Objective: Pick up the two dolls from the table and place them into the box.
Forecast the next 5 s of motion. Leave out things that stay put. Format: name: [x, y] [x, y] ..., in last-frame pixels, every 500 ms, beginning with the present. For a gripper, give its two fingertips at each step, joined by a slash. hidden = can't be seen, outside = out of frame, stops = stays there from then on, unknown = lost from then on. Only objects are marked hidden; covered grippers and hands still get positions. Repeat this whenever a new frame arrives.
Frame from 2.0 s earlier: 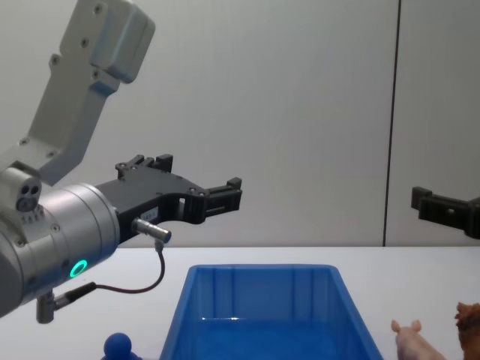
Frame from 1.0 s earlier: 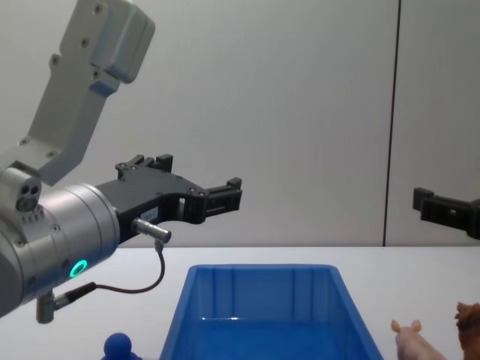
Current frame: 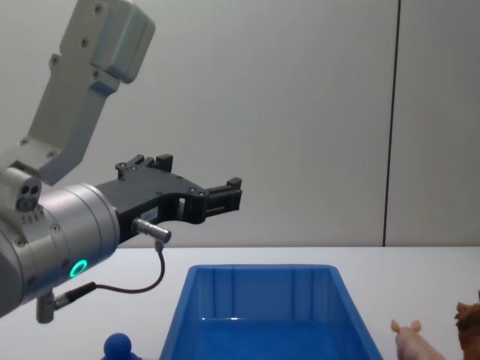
brown toy lion: [478, 338] [478, 338] [478, 338] [476, 332] [467, 296] [425, 244] [346, 240] [278, 331] [274, 337] stops
robot's right gripper: outside outside outside outside [478, 337]/outside [432, 260]/[446, 255] [342, 251]/[355, 247] [286, 276]/[315, 267] [311, 277]/[361, 260] [368, 291]/[422, 274] [394, 339]/[450, 322]

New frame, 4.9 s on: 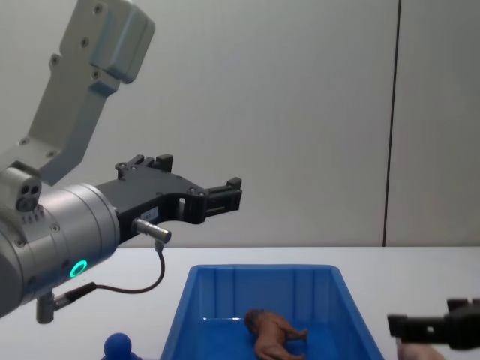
brown toy lion: [274, 337] [274, 337] [274, 337] [274, 337] [274, 337] [274, 337] [262, 340] stops
pink toy pig: [421, 352] [421, 352] [420, 347] [405, 327] [369, 285] [334, 243] [251, 329] stops
robot's left gripper: [168, 164]/[232, 188] [168, 164]/[232, 188] [168, 164]/[232, 188] [168, 164]/[232, 188] [168, 164]/[232, 188] [168, 164]/[232, 188] [168, 164]/[232, 188] [169, 164]/[232, 188] [161, 166]/[225, 191] [100, 192]/[165, 219] [64, 248]/[128, 272]
robot's right gripper: [391, 327]/[447, 311] outside/[451, 352] outside [417, 347]/[439, 340] [386, 261]/[407, 255] [328, 245]/[351, 239] [301, 261]/[347, 248] [365, 264]/[416, 247] [401, 265]/[453, 247] [413, 266]/[465, 246] [416, 266]/[468, 246]

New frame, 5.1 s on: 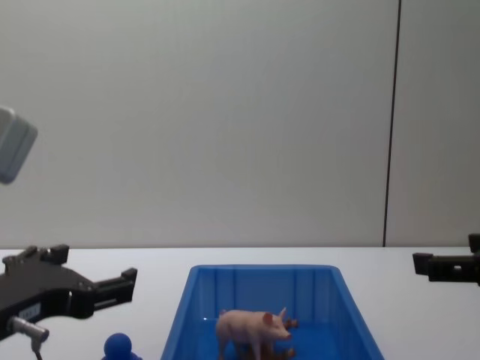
blue toy figure: [120, 358] [120, 358] [120, 358] [118, 357] [119, 328] [148, 285] [195, 245] [242, 206] [257, 194] [249, 200] [242, 206]
robot's left gripper: [65, 254]/[128, 277] [84, 290]/[143, 312] [88, 321]/[147, 341] [102, 334]/[139, 346] [109, 318]/[125, 323] [143, 237]/[154, 241] [228, 187]/[237, 191] [266, 173]/[275, 177] [232, 170]/[240, 174] [232, 179]/[240, 184] [240, 187]/[247, 190]

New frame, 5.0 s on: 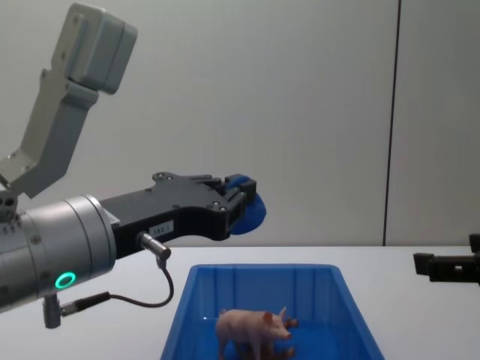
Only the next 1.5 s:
blue toy figure: [242, 206] [246, 208] [255, 212] [218, 358]
robot's left gripper: [240, 187]/[247, 190] [244, 189]/[250, 192] [246, 185]/[265, 194] [238, 174]/[285, 198]

